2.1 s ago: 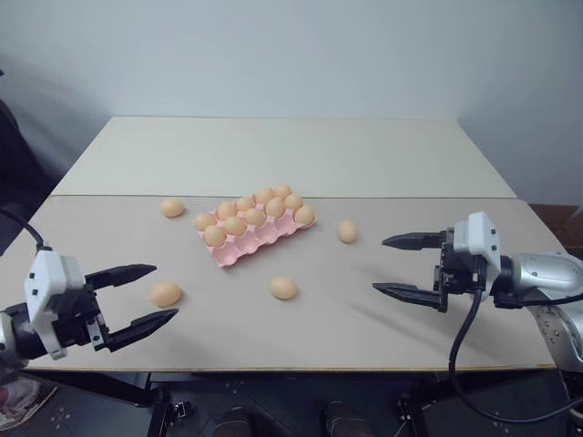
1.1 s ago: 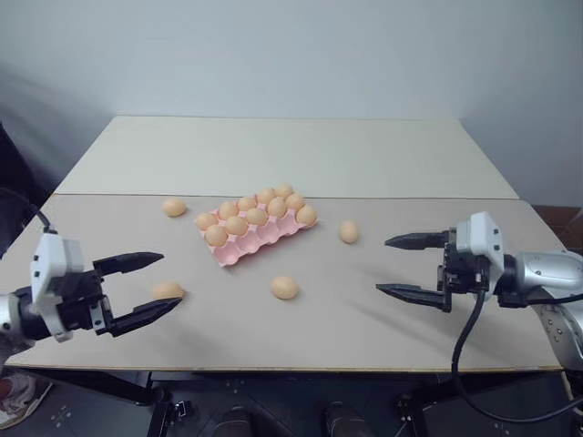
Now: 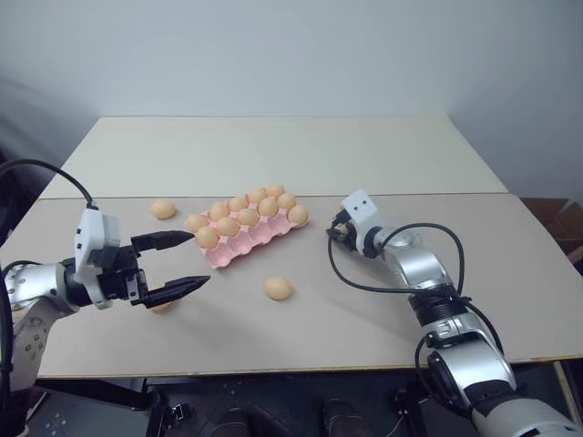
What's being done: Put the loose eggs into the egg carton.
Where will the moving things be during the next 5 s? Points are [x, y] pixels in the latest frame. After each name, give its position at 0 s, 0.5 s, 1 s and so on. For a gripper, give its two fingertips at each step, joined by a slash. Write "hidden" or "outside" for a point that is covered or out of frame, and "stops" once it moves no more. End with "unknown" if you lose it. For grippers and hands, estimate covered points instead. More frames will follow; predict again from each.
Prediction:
brown egg: [341, 230] [292, 194] [271, 217] [278, 221] stops
brown egg: [278, 289] [273, 289] [273, 289] [277, 289] [277, 289] [278, 288] [279, 288] [279, 281] [268, 253] [259, 233] [260, 229]
left gripper: [195, 236]/[210, 277] [161, 211]/[189, 244] [161, 216]/[190, 249] [160, 226]/[187, 261] [149, 253]/[169, 291] [162, 268]/[174, 311] [189, 281]/[193, 331] [192, 280]/[195, 331] [185, 250]/[199, 293] [179, 233]/[199, 270] [167, 236]/[188, 273]
right gripper: [341, 217]/[326, 231] [299, 183]/[278, 197] [272, 202]/[251, 218] [303, 192]/[274, 216] [359, 238]/[352, 277] [334, 259]/[331, 300] [271, 269]/[265, 307] [272, 270]/[264, 292] [267, 230]/[251, 254] [263, 195]/[241, 221] [319, 217]/[307, 253]

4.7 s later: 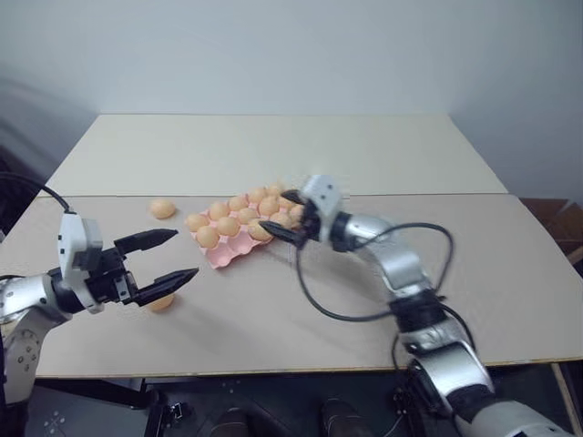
brown egg: [159, 298] [159, 298] [161, 296] [164, 294] [188, 274] [219, 250] [244, 233] [246, 239] stops
left gripper: [179, 232]/[200, 269] [160, 238]/[180, 276] [149, 252]/[168, 291] [143, 272]/[160, 310] [183, 257]/[198, 288] [217, 236]/[231, 260] [246, 216]/[259, 238] [217, 216]/[234, 251] [159, 235]/[178, 274] [150, 242]/[169, 276] [156, 204]/[169, 208]
right gripper: [280, 194]/[258, 222] [345, 233]/[340, 274] [366, 250]/[367, 296] [355, 252]/[359, 300] [354, 249]/[356, 298] [352, 246]/[353, 296] [351, 244]/[349, 294] [351, 243]/[349, 293] [353, 245]/[352, 294] [352, 245]/[352, 293] [346, 239]/[343, 285]

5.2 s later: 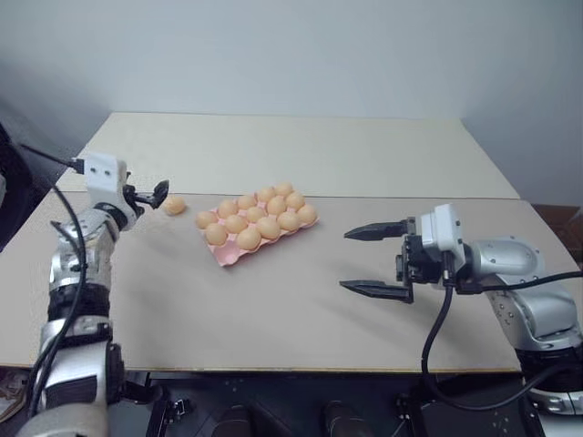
brown egg: [173, 205] [174, 204] [174, 203] [175, 203] [170, 208] [169, 208] [171, 199] [172, 204] [173, 209] [172, 212] [177, 182]
left gripper: [158, 188]/[169, 180] [171, 194]/[182, 188] [173, 202]/[187, 198] [170, 205]/[183, 204] [170, 203]/[184, 203] [150, 179]/[184, 182] [152, 197]/[188, 198] [159, 198]/[189, 199] [166, 203]/[189, 203] [167, 205]/[186, 204] [184, 170]/[200, 178]

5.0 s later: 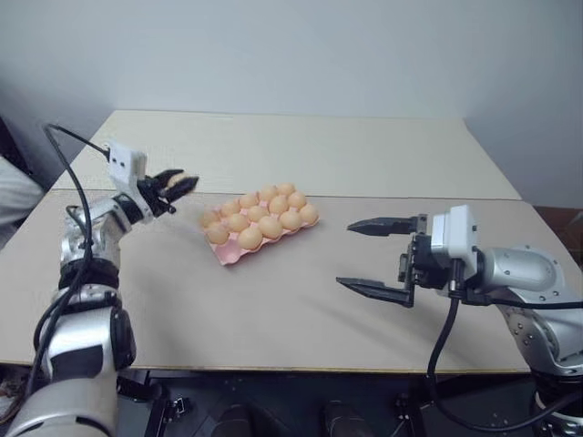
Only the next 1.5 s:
brown egg: [177, 182] [211, 229] [227, 248] [230, 251]
left gripper: [184, 170]/[200, 178] [225, 217]/[230, 234] [235, 216]/[244, 244] [190, 230]/[201, 267]

